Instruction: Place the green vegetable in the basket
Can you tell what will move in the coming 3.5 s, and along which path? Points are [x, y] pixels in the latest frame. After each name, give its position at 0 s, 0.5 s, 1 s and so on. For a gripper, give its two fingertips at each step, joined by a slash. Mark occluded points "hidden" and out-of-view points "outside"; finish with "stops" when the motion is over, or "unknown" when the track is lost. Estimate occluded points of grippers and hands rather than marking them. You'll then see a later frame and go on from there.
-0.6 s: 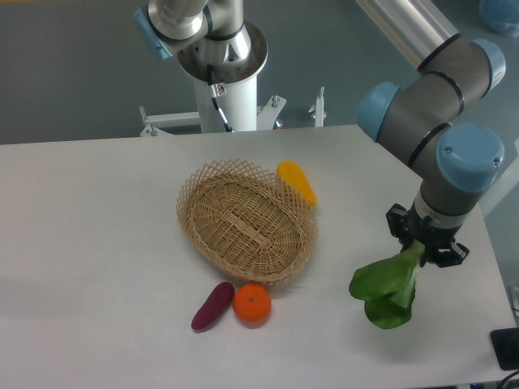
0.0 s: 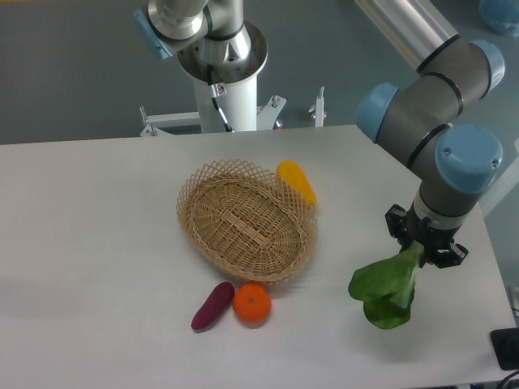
green bok choy: [389, 284] [348, 267] [307, 251] [265, 236] [233, 221] stops
gripper: [423, 263]/[404, 250] [419, 262]/[400, 249] [355, 242]/[339, 228] [297, 221]/[283, 208] [269, 206]/[257, 192] [262, 213]/[241, 185] [288, 227]/[261, 196] [358, 252]/[320, 222]

